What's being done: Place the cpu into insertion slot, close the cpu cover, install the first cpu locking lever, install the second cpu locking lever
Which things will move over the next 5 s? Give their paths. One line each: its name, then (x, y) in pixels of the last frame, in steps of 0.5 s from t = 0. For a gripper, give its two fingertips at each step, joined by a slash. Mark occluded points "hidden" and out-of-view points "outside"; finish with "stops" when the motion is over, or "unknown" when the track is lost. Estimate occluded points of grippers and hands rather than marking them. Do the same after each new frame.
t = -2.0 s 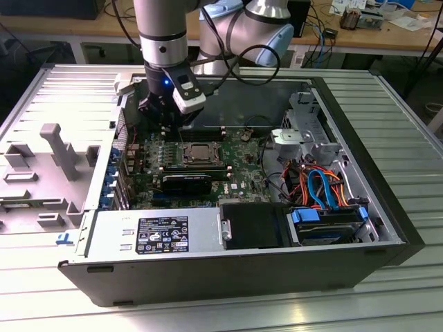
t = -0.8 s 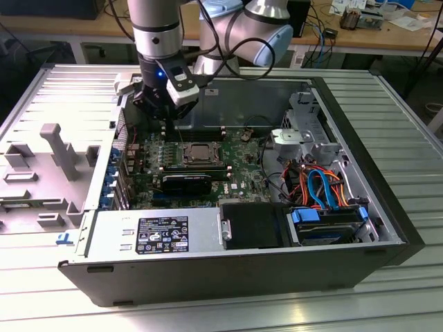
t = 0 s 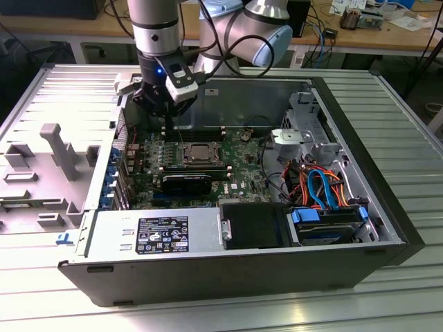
metal cpu locking lever: (181, 135) (181, 135) (181, 135) (181, 135) (181, 135) (181, 135) (181, 135) (182, 134) (185, 134) (188, 134) (191, 133)
gripper: (170, 128)/(170, 128) (170, 127)/(170, 127) (171, 124)/(170, 124) (171, 123)/(171, 123) (171, 123)/(171, 123) (171, 123)/(171, 123) (173, 123)/(173, 123) (175, 123)/(175, 123) (178, 123)/(178, 123) (180, 123)/(180, 123) (182, 123)/(182, 123)

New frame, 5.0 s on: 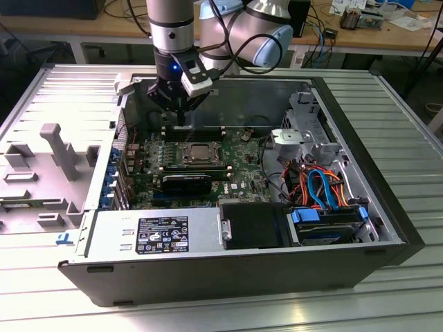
gripper: (182, 123)/(182, 123) (184, 123)/(184, 123) (185, 123)/(185, 123) (187, 124)/(186, 124) (188, 124)/(188, 124) (190, 124)/(189, 124) (191, 124)/(191, 124) (192, 125)/(191, 125) (192, 128)/(191, 128) (192, 131)/(192, 131) (192, 133)/(192, 133)

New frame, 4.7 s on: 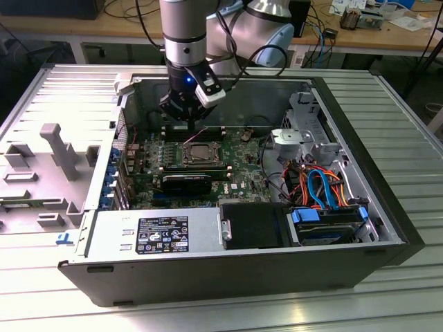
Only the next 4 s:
gripper: (192, 132)/(192, 132) (192, 133)/(192, 133) (192, 135)/(192, 135) (194, 136)/(193, 136) (195, 137)/(195, 137) (199, 138)/(198, 139) (201, 140)/(201, 140) stops

